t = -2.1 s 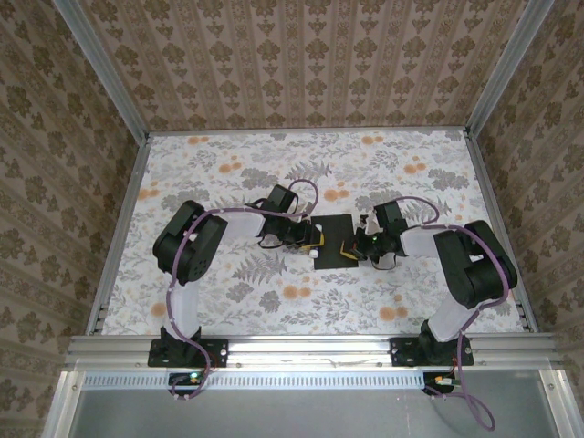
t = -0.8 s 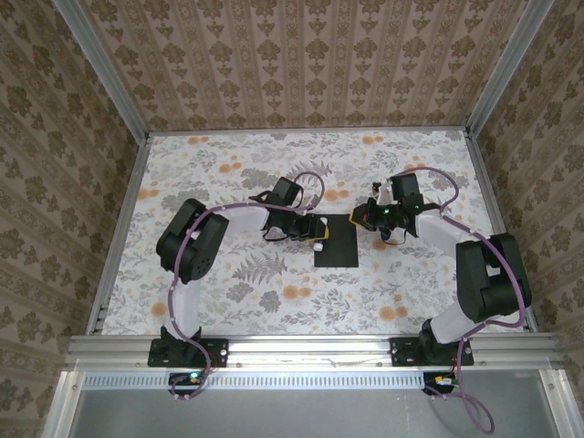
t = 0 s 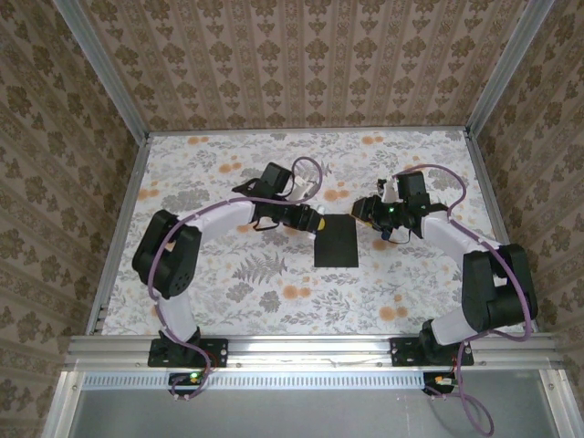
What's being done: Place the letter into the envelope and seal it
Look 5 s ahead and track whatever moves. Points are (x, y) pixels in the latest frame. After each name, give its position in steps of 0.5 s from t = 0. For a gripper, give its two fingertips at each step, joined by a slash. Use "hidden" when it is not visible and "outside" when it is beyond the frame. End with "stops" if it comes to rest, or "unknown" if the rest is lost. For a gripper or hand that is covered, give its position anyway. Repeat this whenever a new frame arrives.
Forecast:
blue and white glue stick: (317, 223) (306, 186) (304, 159) (308, 147) (311, 146) (311, 146) (312, 146) (315, 150) (316, 155) (320, 157) (324, 154)
robot's left gripper: (317, 225)/(321, 226) (304, 188)/(307, 189) (313, 153)/(313, 153) (314, 148)/(313, 148) (318, 147)/(317, 147) (319, 147)/(318, 147) (319, 146)/(318, 146) (320, 154)/(322, 151) (319, 160)/(322, 157) (323, 160)/(326, 158) (330, 156)/(330, 155)
robot's right gripper: (351, 212)/(358, 217) (338, 196)/(351, 207) (332, 179)/(337, 181) (320, 172)/(323, 170) (312, 168)/(314, 166) (311, 167)/(312, 166) (310, 166)/(313, 166) (312, 171)/(317, 170) (312, 177)/(319, 175) (322, 170)/(335, 168) (331, 169)/(334, 168)

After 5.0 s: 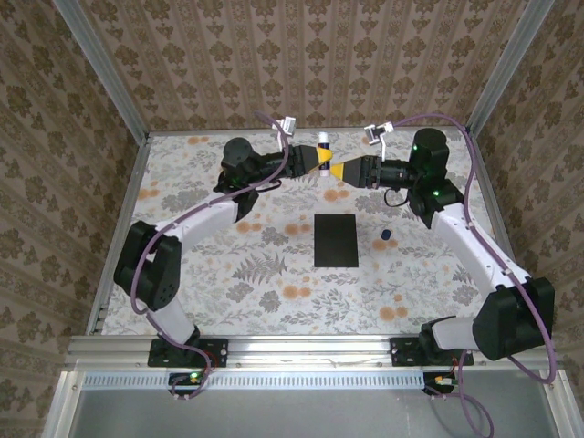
blue and white glue stick: (324, 154) (324, 146) (326, 147) (325, 149) (324, 151) (323, 152) (325, 149) (328, 146) (328, 143) stops
robot's left gripper: (330, 156)/(330, 155) (331, 147)/(331, 147) (334, 149)/(333, 148) (331, 146)/(331, 145) (326, 150)/(329, 149) (325, 154)/(329, 152) (324, 147)/(325, 146) (331, 143)/(331, 143) stops
robot's right gripper: (331, 170)/(334, 168) (328, 171)/(330, 170) (323, 170)/(323, 169) (319, 167)/(321, 167) (314, 170)/(320, 169) (313, 175)/(323, 173) (346, 158)/(354, 159) (334, 165)/(336, 167) (326, 166)/(327, 167) (327, 162)/(328, 162) (321, 163)/(324, 163)

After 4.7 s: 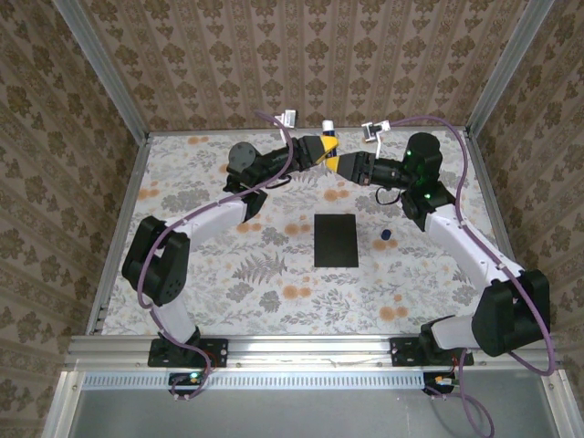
blue and white glue stick: (330, 143) (328, 141) (332, 148) (337, 155) (336, 152) (336, 148) (336, 146) (334, 145) (331, 151) (328, 159) (323, 170)
robot's left gripper: (337, 143)/(336, 142) (334, 141)/(336, 140) (332, 156)/(336, 154) (340, 155)/(343, 154) (343, 150)/(343, 150) (343, 148)/(342, 148) (343, 147)/(343, 147) (342, 147)/(342, 147) (339, 148)/(342, 147) (339, 151)/(342, 150) (318, 170)/(321, 170)
robot's right gripper: (327, 162)/(328, 162) (318, 161)/(324, 160) (320, 174)/(328, 172) (324, 177)/(342, 172) (347, 167)/(351, 166) (336, 168)/(336, 168) (332, 168)/(332, 167) (329, 167)/(331, 167) (324, 168)/(330, 167) (324, 171)/(335, 169) (353, 179)/(375, 174)

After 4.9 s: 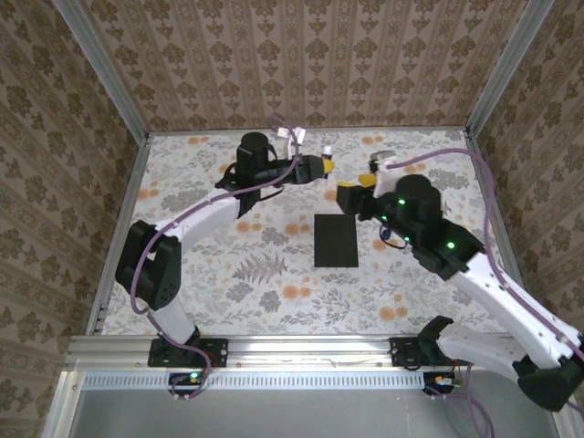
blue and white glue stick: (326, 165) (310, 191) (309, 217) (312, 227) (313, 235) stops
robot's left gripper: (329, 166)/(332, 165) (312, 190)/(316, 194) (311, 212)/(315, 219) (313, 215)/(316, 222) (313, 227)/(316, 234) (315, 239)/(318, 245) stops
robot's right gripper: (339, 184)/(360, 178) (367, 183)/(393, 189) (373, 195)/(400, 205) (373, 206)/(398, 214) (378, 219)/(399, 225) (381, 227)/(399, 232) (382, 233)/(399, 237) (383, 234)/(397, 237) (382, 233)/(395, 236) stops

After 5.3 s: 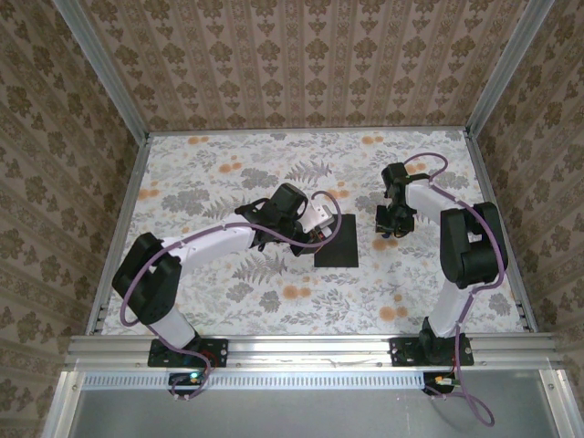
blue glue cap: (386, 234) (384, 231) (371, 225) (352, 226) (349, 232) (347, 232) (345, 232) stops
robot's left gripper: (316, 238)/(319, 243) (318, 240)/(321, 245) (319, 246)/(322, 252) (317, 250)/(319, 256) (317, 248)/(318, 253) (320, 242)/(322, 248) (323, 239)/(325, 244) stops
robot's right gripper: (382, 231)/(391, 233) (381, 230)/(389, 231) (368, 222)/(376, 224) (350, 221)/(355, 224) (346, 229)/(351, 233) (343, 228)/(347, 232) stops

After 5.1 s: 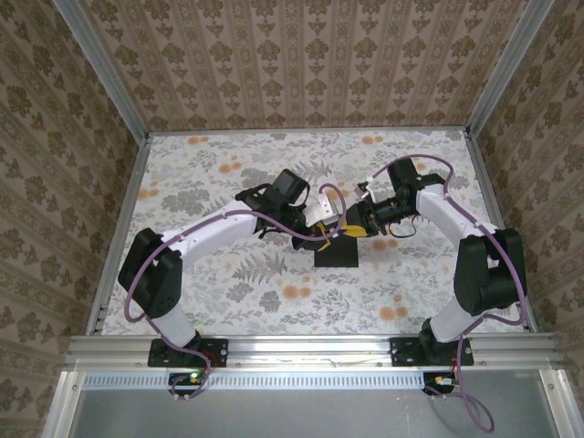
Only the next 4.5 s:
blue glue cap: (342, 231) (342, 230) (340, 228) (339, 228) (339, 228) (339, 227) (338, 228) (336, 228) (333, 228) (329, 227)

